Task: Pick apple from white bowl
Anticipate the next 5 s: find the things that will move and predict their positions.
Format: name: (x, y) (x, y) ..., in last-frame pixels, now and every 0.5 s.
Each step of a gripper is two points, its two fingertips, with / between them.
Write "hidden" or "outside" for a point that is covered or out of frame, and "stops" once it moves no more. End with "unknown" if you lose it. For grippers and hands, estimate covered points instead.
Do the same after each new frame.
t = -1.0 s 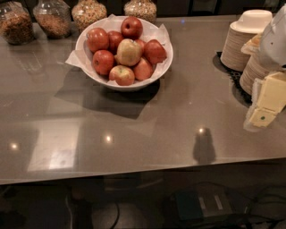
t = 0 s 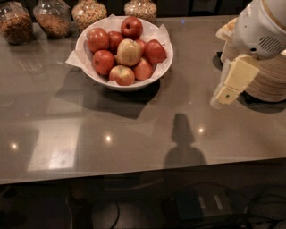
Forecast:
robot gripper: (215, 106)/(218, 34) (187, 89)/(196, 21) (167, 78)/(179, 12) (150, 68)/(162, 7) (136, 60)/(147, 10) (129, 58)/(140, 14) (124, 61)/(135, 17) (122, 64)/(134, 21) (122, 68)/(132, 27) (119, 72)/(130, 34) (121, 67)/(129, 39)

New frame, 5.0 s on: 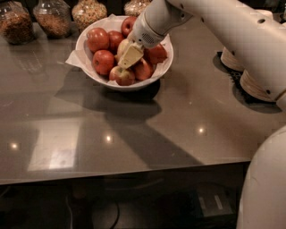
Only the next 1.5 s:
yellow-green apple: (129, 52) (130, 52) (127, 51) (124, 50)
robot gripper: (121, 67)/(129, 39) (122, 67)/(129, 41) (120, 66)/(126, 39) (118, 65)/(123, 37)

